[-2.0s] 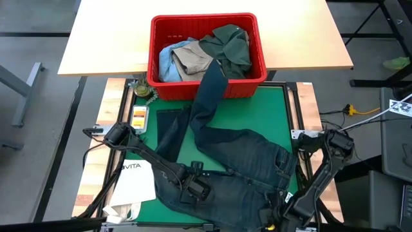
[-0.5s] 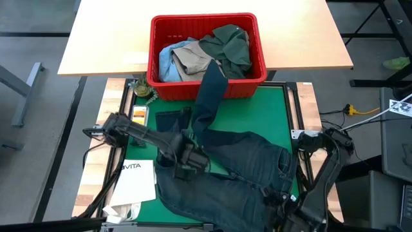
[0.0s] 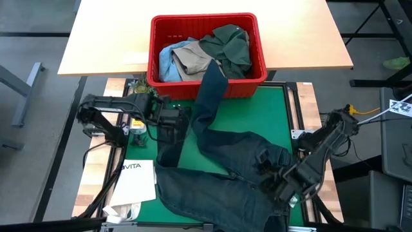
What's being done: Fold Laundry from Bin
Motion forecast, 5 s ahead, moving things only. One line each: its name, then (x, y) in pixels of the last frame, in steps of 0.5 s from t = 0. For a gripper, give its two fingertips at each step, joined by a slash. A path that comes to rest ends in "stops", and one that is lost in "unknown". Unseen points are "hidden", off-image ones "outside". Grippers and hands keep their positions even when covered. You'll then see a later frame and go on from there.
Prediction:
left gripper: (186, 117)/(185, 131) (182, 118)/(180, 133) (183, 115)/(182, 130) (186, 113)/(184, 124) (187, 119)/(186, 122) (183, 122)/(182, 124) (187, 130)/(186, 133) (192, 138)/(190, 140) (195, 142)/(193, 145) (197, 146)/(196, 149) (198, 147)/(196, 150)
right gripper: (256, 177)/(259, 162) (249, 167)/(248, 152) (248, 166)/(246, 151) (248, 166)/(246, 151) (247, 166)/(246, 151) (246, 165)/(244, 151) (233, 156)/(233, 141) (219, 148)/(219, 134) (213, 146)/(213, 132) (209, 146)/(209, 132) (205, 146)/(204, 133)

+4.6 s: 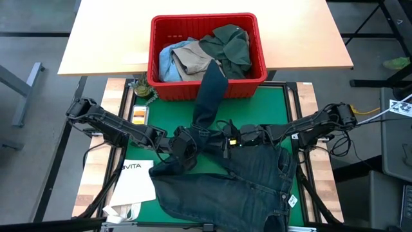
left gripper: (198, 147)/(196, 150) (198, 147)/(196, 150) (198, 147)/(196, 150) (198, 148)/(196, 151) (198, 150)/(197, 153) (199, 151)/(197, 157) (199, 151)/(196, 162) (201, 150)/(198, 160) (199, 151)/(198, 155) (189, 150)/(188, 154) (179, 150)/(178, 152)
right gripper: (209, 146)/(208, 132) (204, 146)/(203, 133) (199, 146)/(199, 134) (196, 146)/(195, 137) (198, 149)/(197, 145) (201, 155)/(200, 152) (202, 159)/(201, 157) (202, 159)/(201, 157) (202, 159)/(201, 156) (201, 157)/(199, 153) (200, 155)/(198, 150)

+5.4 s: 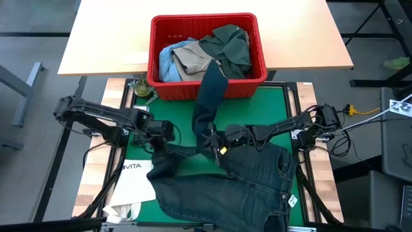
left gripper: (171, 149)/(170, 151) (148, 149)/(146, 151) (140, 139)/(138, 140) (131, 144)/(129, 146) (113, 155)/(111, 156) (106, 159)/(103, 160) (106, 159)/(103, 160) (108, 158)/(105, 159) (109, 157)/(107, 159) stops
right gripper: (200, 154)/(197, 148) (203, 148)/(199, 136) (212, 169)/(205, 158) (225, 175)/(218, 164) (227, 175)/(221, 167) (227, 174)/(224, 171) (227, 173)/(225, 169) (225, 172)/(220, 164) (219, 176)/(213, 164) (198, 187)/(191, 176) (186, 185)/(181, 176)

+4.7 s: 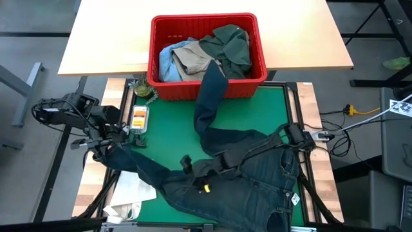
white tote bag: (132, 187) (134, 184) (137, 180) (139, 177) (135, 181) stops
left gripper: (111, 157)/(108, 158) (111, 156)/(108, 158) (111, 156)/(108, 157) (111, 156)/(108, 157) (106, 160)/(103, 161) (106, 161)/(104, 163) (114, 161)/(111, 162) (122, 160)/(119, 162) (129, 154)/(127, 156) stops
right gripper: (187, 192)/(181, 181) (185, 181)/(180, 173) (183, 170)/(180, 164) (180, 159)/(179, 156) (182, 161)/(181, 159) (184, 162)/(183, 158) (187, 159)/(184, 153) (189, 155)/(186, 148) (187, 184)/(180, 171) (174, 179)/(170, 165) (169, 174)/(166, 160)

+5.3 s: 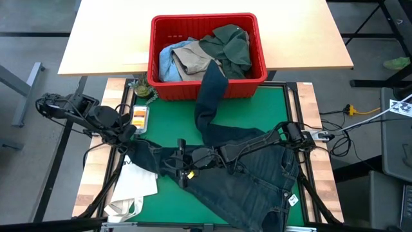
left gripper: (130, 152)/(128, 154) (130, 152)/(128, 154) (130, 152)/(129, 154) (131, 152)/(129, 154) (135, 148)/(133, 150) (141, 144)/(139, 146) (149, 144)/(147, 146) (165, 156)/(163, 158) (182, 175)/(180, 177) (192, 184)/(190, 186) (197, 189)/(195, 192)
right gripper: (168, 173)/(165, 160) (168, 173)/(165, 160) (164, 169)/(163, 164) (160, 154)/(160, 151) (155, 132)/(155, 130) (155, 112)/(155, 110) (162, 102)/(161, 99) (176, 117)/(174, 115) (196, 141)/(193, 139) (205, 154)/(202, 153) (214, 167)/(212, 167)

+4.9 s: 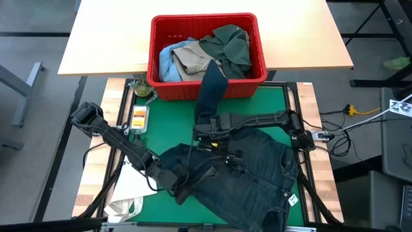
dark blue jeans: (234, 167) (234, 168) (234, 168) (234, 168) (234, 168) (234, 168) (234, 168) (231, 167) (228, 166) stops
left gripper: (196, 189)/(194, 191) (200, 189)/(198, 195) (201, 173)/(196, 181) (201, 156)/(195, 168) (187, 161)/(178, 171) (172, 176)/(168, 187) (172, 179)/(173, 186) (167, 178)/(170, 182) (161, 176)/(163, 179) stops
right gripper: (212, 164)/(210, 163) (222, 182)/(218, 181) (226, 190)/(219, 188) (230, 198)/(221, 194) stops

